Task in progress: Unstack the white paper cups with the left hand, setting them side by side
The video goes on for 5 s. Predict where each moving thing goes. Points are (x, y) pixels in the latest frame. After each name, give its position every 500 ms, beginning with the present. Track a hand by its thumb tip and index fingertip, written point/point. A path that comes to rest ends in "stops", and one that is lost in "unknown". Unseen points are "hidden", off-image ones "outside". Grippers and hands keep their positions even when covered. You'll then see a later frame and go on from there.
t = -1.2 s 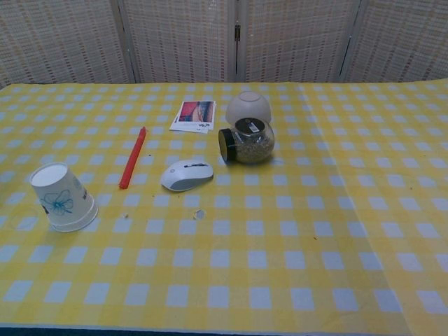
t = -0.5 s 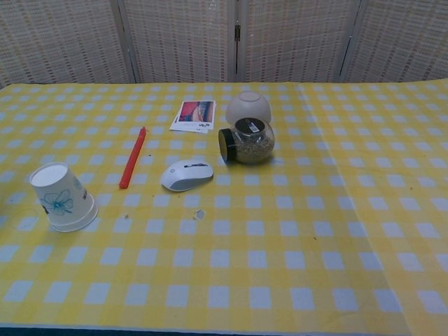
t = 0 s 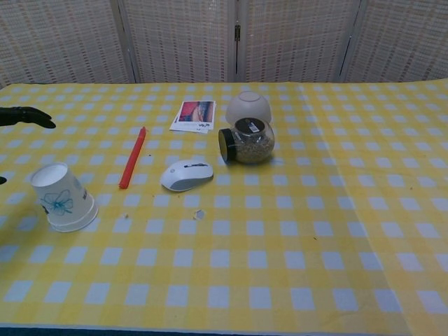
white paper cup with blue flower print: (64, 197) (64, 197) (64, 197) (64, 197) (64, 197) (55, 183) (36, 151) (14, 127) (4, 171) (11, 188) (20, 195)
left robot hand: (6, 180)/(55, 127) (34, 199)/(86, 150) (39, 195)/(82, 157) (43, 194)/(80, 165) (45, 190)/(75, 168) (35, 177)/(65, 156) (13, 144)/(44, 122) (0, 118)/(17, 95) (0, 166)/(12, 143) (3, 184)/(23, 162) (7, 192)/(36, 170)

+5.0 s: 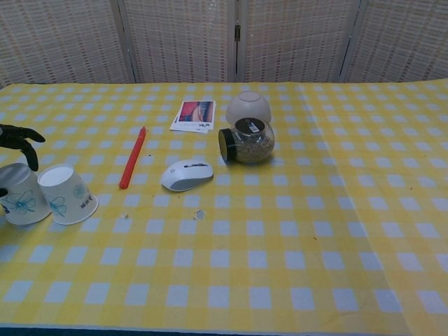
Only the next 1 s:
left robot hand: (7, 192)/(36, 170) (10, 192)/(47, 156) outside

